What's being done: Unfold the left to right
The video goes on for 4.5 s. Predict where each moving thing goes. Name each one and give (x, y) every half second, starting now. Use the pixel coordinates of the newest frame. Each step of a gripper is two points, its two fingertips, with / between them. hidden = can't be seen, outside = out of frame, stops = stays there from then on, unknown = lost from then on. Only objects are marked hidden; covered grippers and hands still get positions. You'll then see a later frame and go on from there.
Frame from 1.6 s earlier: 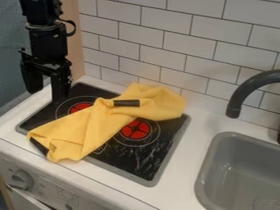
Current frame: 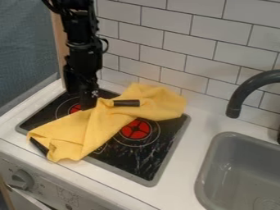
yellow cloth: (107, 120) (107, 120) (107, 119) (107, 119) (107, 120) (109, 122) (113, 127) (114, 132) stops
black robot gripper: (89, 108)/(73, 93) (93, 109)/(83, 98) (97, 110)/(92, 104) (103, 108)/(100, 104) (111, 104)/(108, 100) (119, 111)/(116, 107) (142, 139)/(138, 134) (148, 158)/(144, 152) (146, 148)/(140, 135) (143, 138)/(136, 117)

